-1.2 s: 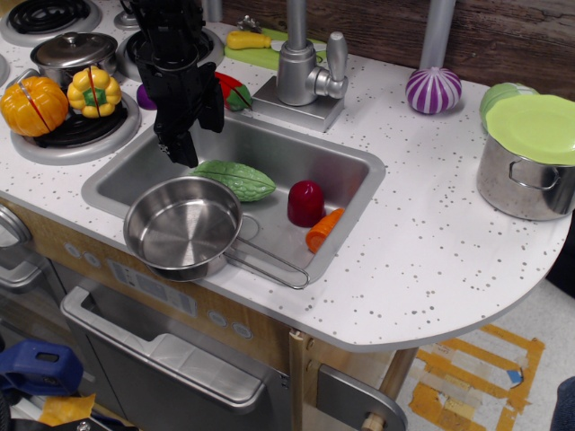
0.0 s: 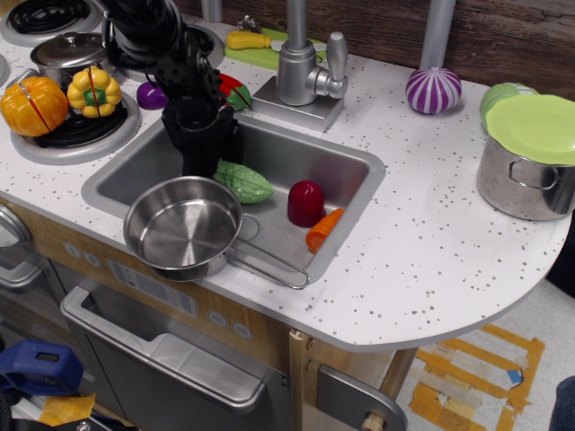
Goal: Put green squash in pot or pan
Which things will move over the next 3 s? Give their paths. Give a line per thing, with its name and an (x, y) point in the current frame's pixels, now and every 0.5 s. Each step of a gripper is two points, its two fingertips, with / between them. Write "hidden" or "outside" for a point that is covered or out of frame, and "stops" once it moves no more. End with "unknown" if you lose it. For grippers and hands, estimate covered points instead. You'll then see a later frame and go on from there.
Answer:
bumpy green squash: (228, 181) (223, 177) (211, 156) (192, 122) (187, 131) (187, 160) (186, 197)
black robot gripper: (205, 192)/(232, 163) (200, 187)/(225, 162) (189, 172)/(213, 147) (170, 145)/(196, 115) (163, 157)/(189, 125) (166, 190)/(188, 153) (171, 221)/(189, 183)

